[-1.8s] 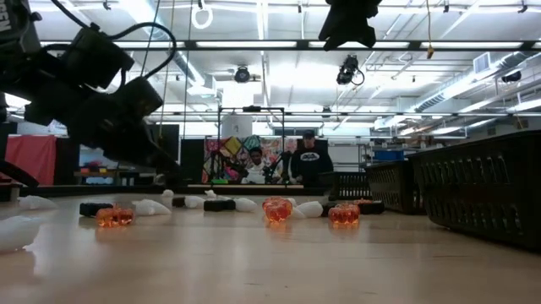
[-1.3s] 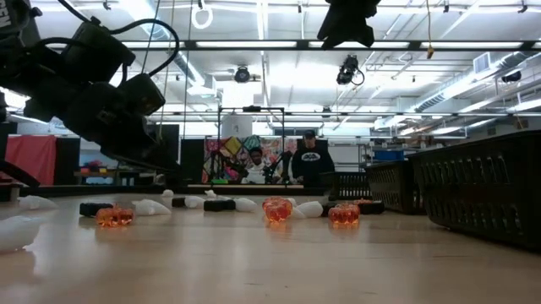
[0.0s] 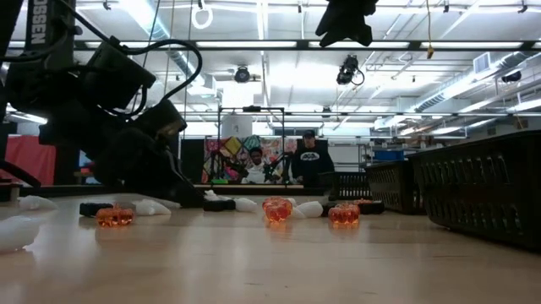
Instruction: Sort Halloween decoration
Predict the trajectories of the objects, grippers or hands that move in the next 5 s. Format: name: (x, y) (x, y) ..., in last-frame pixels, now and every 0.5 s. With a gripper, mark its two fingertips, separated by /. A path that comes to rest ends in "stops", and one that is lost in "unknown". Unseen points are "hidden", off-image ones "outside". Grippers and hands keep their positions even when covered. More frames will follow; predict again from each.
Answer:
robot's left gripper: (190, 221)/(188, 222) (194, 199)/(192, 199) (260, 128)/(257, 127) (419, 29)/(419, 24) outside outside (419, 70)/(421, 61) (254, 25)/(253, 25) (213, 14)/(213, 14) outside (221, 26)/(221, 26)
robot's right gripper: (316, 34)/(320, 44) (323, 37)/(327, 46) (329, 38)/(333, 47) (352, 26)/(356, 34) (360, 20)/(363, 28) (360, 20)/(363, 28) (363, 21)/(366, 28) (369, 11)/(374, 17) (349, 23)/(352, 31) (344, 31)/(347, 39) (326, 45)/(328, 57)

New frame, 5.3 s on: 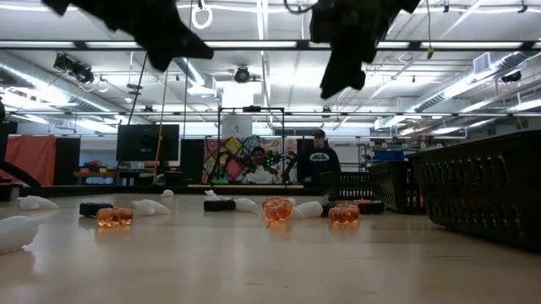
black decoration: (336, 198) (336, 198) (336, 198) (336, 198) (336, 198) (336, 197) (331, 146) hidden hidden hidden hidden
robot's left gripper: (211, 57)/(211, 57) (189, 111)/(190, 108) (177, 111)/(180, 104) (175, 100)/(177, 93) (169, 99)/(171, 90) (169, 99)/(171, 90) (170, 99)/(172, 91) (187, 112)/(190, 107) (189, 116)/(192, 111) stops
robot's right gripper: (320, 88)/(321, 97) (338, 156)/(326, 157) (337, 181)/(322, 178) (334, 195)/(319, 193) (339, 201)/(327, 199) (334, 201)/(330, 200) (332, 164)/(330, 164) (389, 25)/(385, 31) outside outside outside

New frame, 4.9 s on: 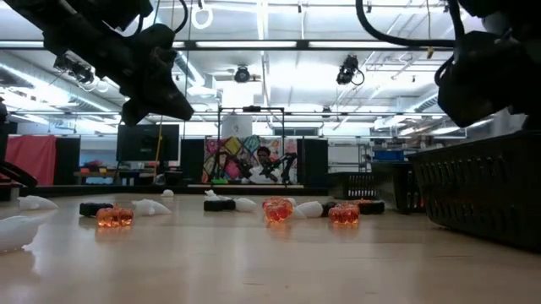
orange translucent pumpkin: (362, 204) (362, 204) (362, 204) (362, 204) (362, 204) hidden hidden hidden hidden (422, 144) hidden
robot's left gripper: (189, 118)/(191, 113) (188, 114)/(190, 109) (190, 113)/(191, 107) (190, 113)/(191, 107) (190, 113)/(191, 108) (189, 113)/(190, 109) (189, 113)/(190, 109) (189, 113)/(190, 109) (189, 113)/(190, 109) (192, 114)/(194, 109) (215, 110)/(218, 106)
robot's right gripper: outside outside (444, 76)/(441, 102) (328, 145)/(328, 153) (363, 204)/(363, 205) (361, 209)/(359, 208) (367, 218)/(363, 216) (362, 208)/(360, 207) (341, 143)/(339, 148) (419, 143)/(413, 148) (463, 183)/(452, 187)

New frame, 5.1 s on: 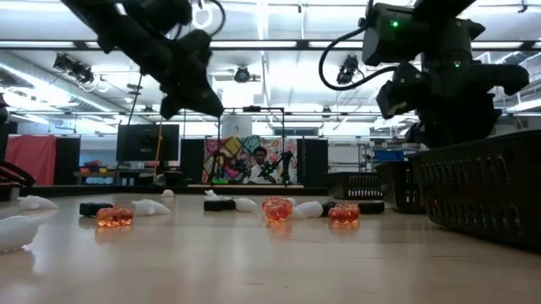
white ghost decoration: (167, 193) (167, 193) (167, 193) (167, 193) (169, 194) (172, 194) (185, 193) (203, 191) (277, 186) (337, 188) (358, 198)
robot's left gripper: (220, 117)/(223, 113) (205, 149)/(209, 147) (168, 173)/(173, 174) (163, 193)/(171, 196) (166, 197)/(169, 198) (166, 198)/(168, 198) (181, 190)/(183, 191) (201, 189)/(203, 188) (278, 166)/(280, 165) (332, 156)/(334, 154) (326, 158)/(328, 157)
robot's right gripper: (463, 179)/(450, 184) (420, 136)/(413, 145) (363, 117)/(362, 123) (362, 117)/(361, 124) (357, 113)/(355, 121) (356, 113)/(353, 120) (358, 114)/(355, 121) (370, 106)/(368, 113) (391, 87)/(391, 94) (409, 68)/(411, 78) (397, 80)/(401, 89)

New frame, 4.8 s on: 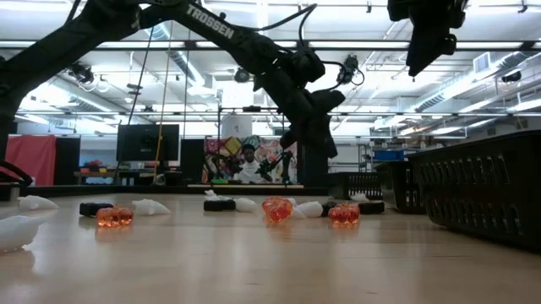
white ghost decoration: (359, 198) (357, 198) (355, 198) (355, 198) (355, 198) (355, 198) (355, 198) (355, 198) (355, 195) (340, 197) (338, 198)
robot's left gripper: (331, 156)/(333, 154) (320, 145)/(322, 144) (271, 125)/(272, 124) (244, 124)/(244, 124) (241, 127)/(241, 127) (242, 127)/(242, 126) (243, 125)/(243, 125) (243, 126)/(243, 126) (243, 126)/(243, 126) (243, 126)/(243, 126) (237, 132)/(237, 132)
robot's right gripper: (407, 66)/(410, 75) (376, 135)/(387, 142) (352, 181)/(366, 185) (325, 188)/(354, 194) (338, 188)/(367, 190) (344, 192)/(373, 194) (339, 201)/(367, 204) (347, 203)/(366, 204) (351, 206)/(365, 206) (345, 203)/(358, 204) (343, 192)/(366, 196)

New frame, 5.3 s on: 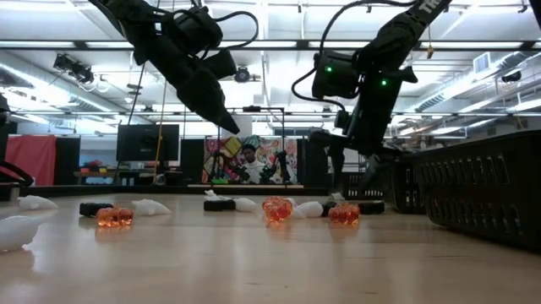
white ghost decoration: (337, 198) (337, 198) (333, 198) (334, 198) (335, 198) (335, 198) (336, 198) (332, 196) (340, 184) (352, 168) (361, 156)
robot's right gripper: (333, 188)/(358, 194) (323, 183)/(346, 190) (316, 191)/(339, 199) (323, 189)/(345, 195) (322, 193)/(343, 197) (326, 201)/(341, 204) (330, 204)/(337, 205) (325, 201)/(331, 201) (320, 188)/(326, 189) (330, 150)/(336, 151) (354, 168)/(361, 170)

